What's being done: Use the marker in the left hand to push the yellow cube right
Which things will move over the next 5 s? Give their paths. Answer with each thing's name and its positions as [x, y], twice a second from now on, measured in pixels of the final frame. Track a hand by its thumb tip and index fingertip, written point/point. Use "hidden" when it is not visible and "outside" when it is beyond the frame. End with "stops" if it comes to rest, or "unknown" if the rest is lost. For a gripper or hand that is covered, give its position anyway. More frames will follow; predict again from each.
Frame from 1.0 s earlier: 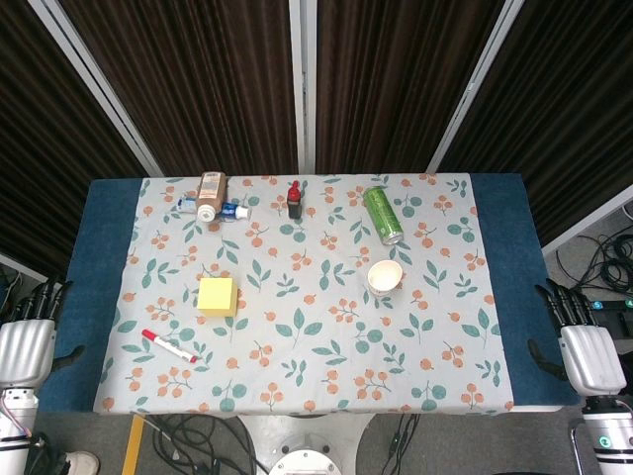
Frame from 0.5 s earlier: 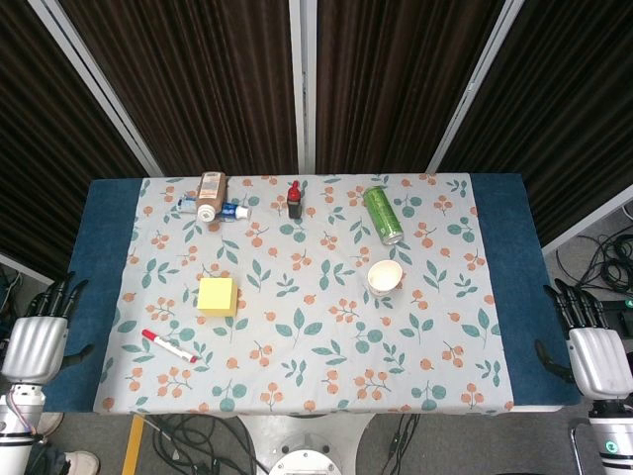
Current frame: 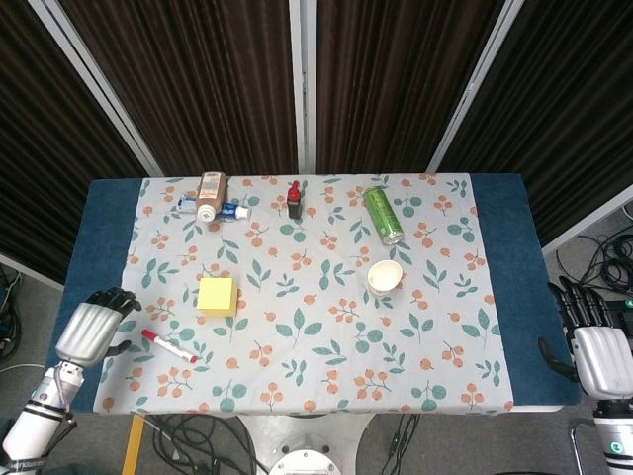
white marker with red cap: [169, 346] [169, 346] [169, 346] [169, 346] [169, 346] [168, 346] [161, 339] [140, 318] [155, 298] [183, 291] [206, 294]
yellow cube: [218, 297] [218, 297] [218, 297] [218, 297] [218, 297] [218, 297] [218, 297] [218, 297] [218, 297] [226, 297] [248, 303]
left robot hand: [130, 342]/[140, 308] [146, 352]/[158, 326] [155, 350]/[169, 329] [163, 347]/[174, 331] [163, 346]/[172, 331] [162, 346]/[169, 333] [153, 342]/[156, 329] [134, 324]/[132, 310] [147, 305]/[146, 291] [176, 296]/[178, 283] [200, 300]/[203, 286]
right robot hand: [541, 338]/[549, 283] [542, 339]/[550, 284] [544, 340]/[552, 285] [545, 340]/[554, 285] [545, 341]/[554, 286] [545, 341]/[554, 286] [547, 341]/[555, 286] [548, 340]/[557, 285] [551, 340]/[562, 285] [556, 342]/[567, 286] [558, 344]/[570, 288]

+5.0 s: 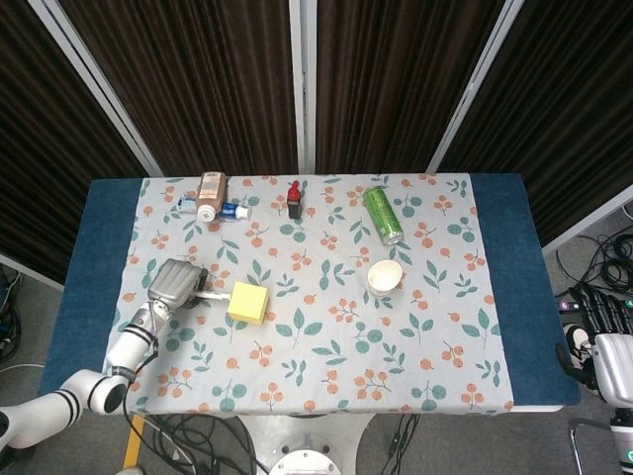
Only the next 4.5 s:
white marker with red cap: [206, 294] [231, 302] [225, 308] [243, 314] [269, 311] [289, 309] [301, 306] [281, 298] [235, 292] [216, 297]
yellow cube: [248, 303] [274, 313] [275, 314] [289, 315] [313, 313] [333, 311] [344, 308] stops
left robot hand: [200, 300]/[203, 286] [225, 306]/[229, 292] [217, 312]/[222, 298] [236, 317]/[241, 303] [260, 314]/[266, 299] [281, 311]/[289, 297] [292, 308]/[299, 294] [273, 301]/[278, 286] [225, 296]/[232, 277] [205, 302]/[215, 275]

